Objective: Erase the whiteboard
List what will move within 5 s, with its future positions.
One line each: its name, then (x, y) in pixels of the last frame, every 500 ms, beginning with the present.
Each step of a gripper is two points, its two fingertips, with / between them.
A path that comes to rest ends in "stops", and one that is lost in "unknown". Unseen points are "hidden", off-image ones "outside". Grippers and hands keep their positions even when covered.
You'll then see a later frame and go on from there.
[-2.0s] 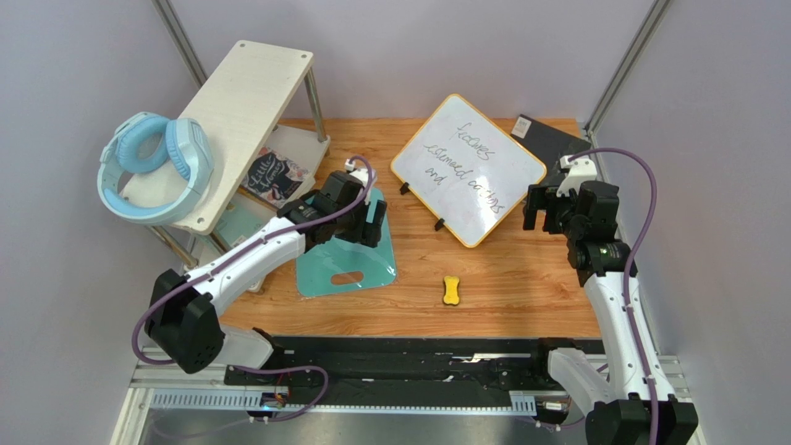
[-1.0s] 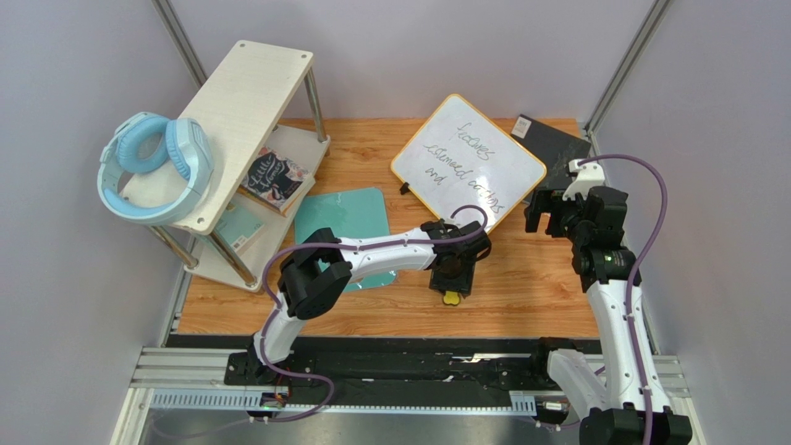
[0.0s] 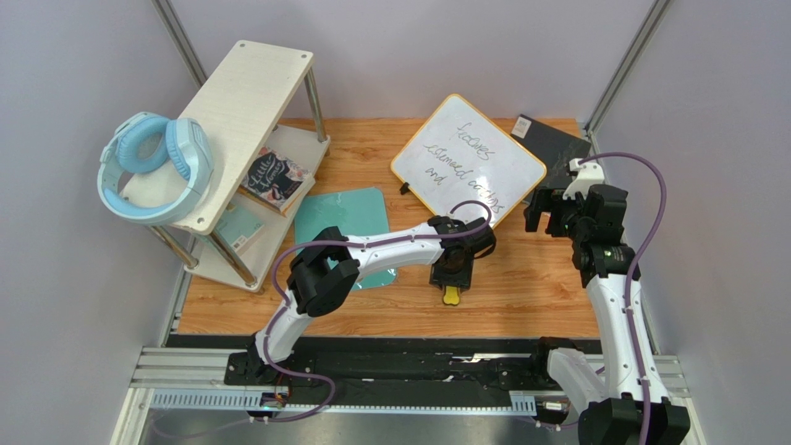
yellow bone-shaped eraser: (451, 290) (454, 291) (456, 292) (454, 292) (444, 285) (432, 212) (435, 184) (427, 167) (434, 156) hidden hidden
robot's left gripper: (443, 288)/(461, 291) (447, 288)/(462, 290) (450, 289)/(463, 291) (453, 291)/(460, 293) (441, 287)/(448, 289) (429, 201)/(436, 202) (433, 176)/(440, 177) (425, 165)/(431, 166) (433, 145)/(440, 147) (439, 134)/(446, 136) (456, 128)/(461, 132)
robot's right gripper: (525, 211)/(561, 211) (525, 211)/(561, 211) (528, 210)/(565, 211) (530, 210)/(566, 211) (531, 210)/(567, 212) (540, 181)/(572, 185) (543, 158)/(560, 164) (520, 168)/(524, 169) (517, 169)/(518, 169) stops

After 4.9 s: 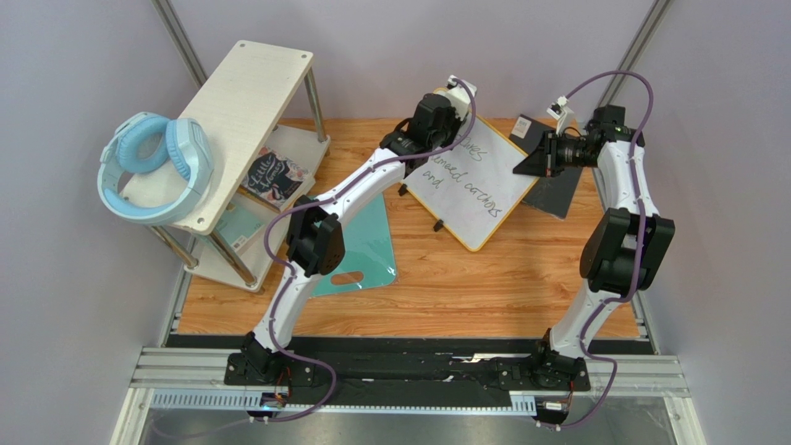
yellow bone-shaped eraser: hidden hidden hidden (440, 141) (436, 147) (429, 159) (423, 169) (428, 170) (432, 168) (457, 159) (481, 175)
robot's left gripper: (453, 127)/(458, 130) (491, 154)/(496, 159) (455, 129)/(461, 131) (445, 124)/(451, 125) (433, 153)/(438, 152) (424, 165)/(428, 162) (420, 169)/(425, 167) (430, 167)/(434, 168) (432, 165)/(437, 168) (456, 160)/(460, 163) (479, 176)/(482, 180)

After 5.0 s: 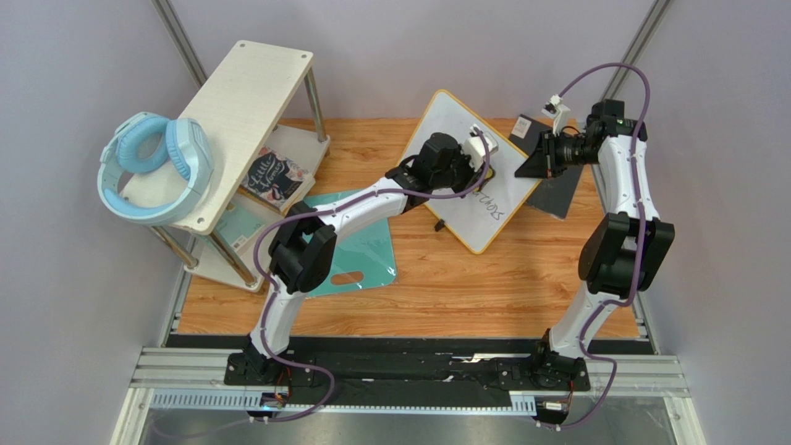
robot's left gripper: (482, 179)/(485, 183) (506, 220)/(508, 225) (501, 214)/(504, 219) (495, 209)/(498, 213) (480, 199)/(484, 203) (481, 194)/(485, 198) (475, 190)/(479, 194) (440, 168)/(444, 170) (419, 161)/(424, 162) (404, 159)/(409, 159) (404, 160)/(408, 160)

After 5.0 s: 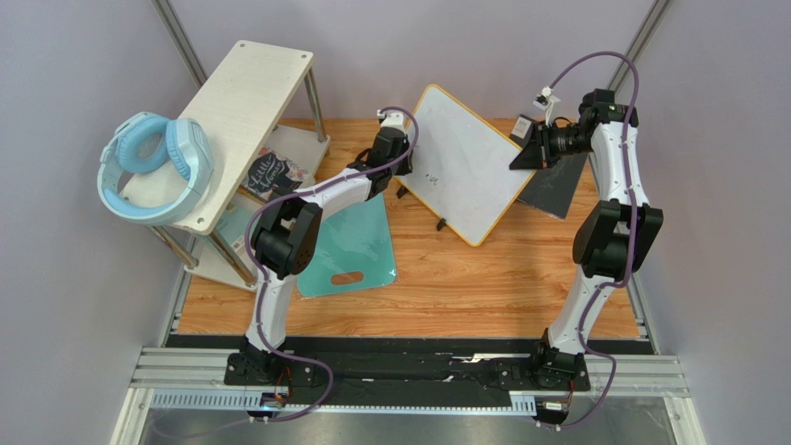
yellow bone-shaped eraser: hidden (414, 152) (421, 148) (432, 169) (434, 175) (432, 185) (426, 210) (431, 176) (435, 146) (405, 161) (416, 150)
robot's left gripper: (404, 160)/(408, 160) (410, 152)/(415, 152) (416, 145)/(421, 145) (430, 170)/(435, 170) (432, 177)/(436, 175) (430, 181)/(434, 179) (419, 209)/(423, 206) (429, 175)/(433, 173) (429, 145)/(433, 144) (400, 162)/(403, 160) (413, 151)/(417, 149)

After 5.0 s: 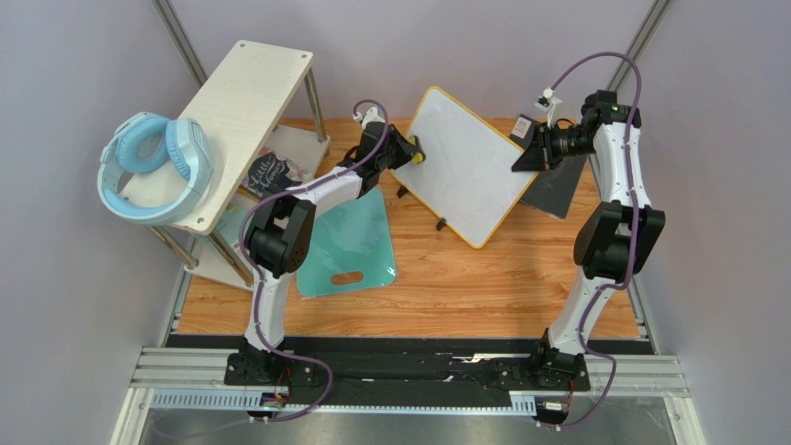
yellow bone-shaped eraser: (415, 151) (424, 142) (394, 136) (395, 153) (400, 169) (396, 181) (385, 215) (382, 229) (394, 243) (402, 217) (407, 204)
robot's left gripper: (413, 151)/(417, 149) (419, 142)/(423, 140) (388, 138)/(391, 136) (382, 153)/(386, 151) (399, 168)/(403, 167) (387, 178)/(395, 178) (359, 211)/(390, 215) (356, 226)/(386, 231) (370, 240)/(398, 245) (379, 217)/(406, 215) (388, 207)/(412, 201)
robot's right gripper: (513, 170)/(514, 169) (514, 170)/(514, 170) (513, 170)/(514, 170) (511, 178)/(518, 173) (511, 178)/(518, 174) (512, 180)/(529, 174) (519, 162)/(543, 153) (518, 166)/(541, 158) (516, 164)/(538, 155) (451, 173)/(451, 173) (415, 202)/(415, 202)

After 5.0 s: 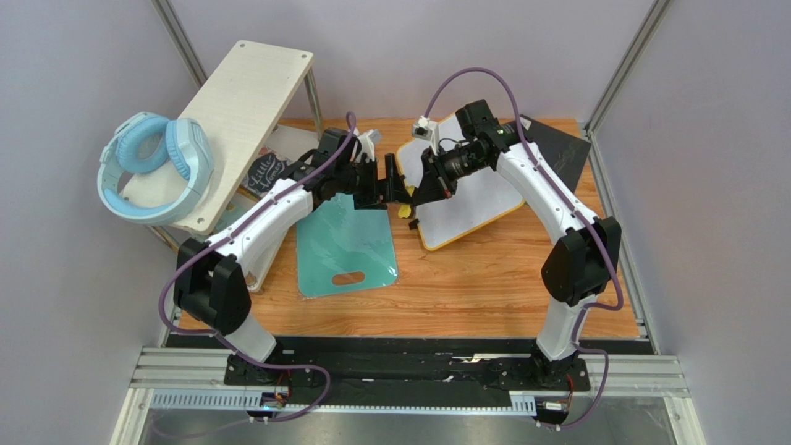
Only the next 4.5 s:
yellow bone-shaped eraser: (407, 204) (394, 219) (387, 262) (386, 272) stops
robot's left gripper: (388, 207)/(412, 201) (375, 219)/(400, 214) (376, 228)/(401, 225) (406, 223)/(406, 223) (412, 219)/(412, 219) (406, 230)/(406, 230) (418, 227)/(418, 227) (394, 208)/(410, 207) (386, 192)/(412, 195) (384, 190)/(407, 197)
robot's right gripper: (415, 202)/(415, 202) (401, 212)/(401, 212) (397, 208)/(397, 208) (420, 171)/(420, 171) (462, 128)/(462, 128) (475, 126)/(476, 125) (475, 123)/(489, 118) (496, 127)/(520, 124) (512, 130)/(541, 126) (514, 147)/(545, 143)

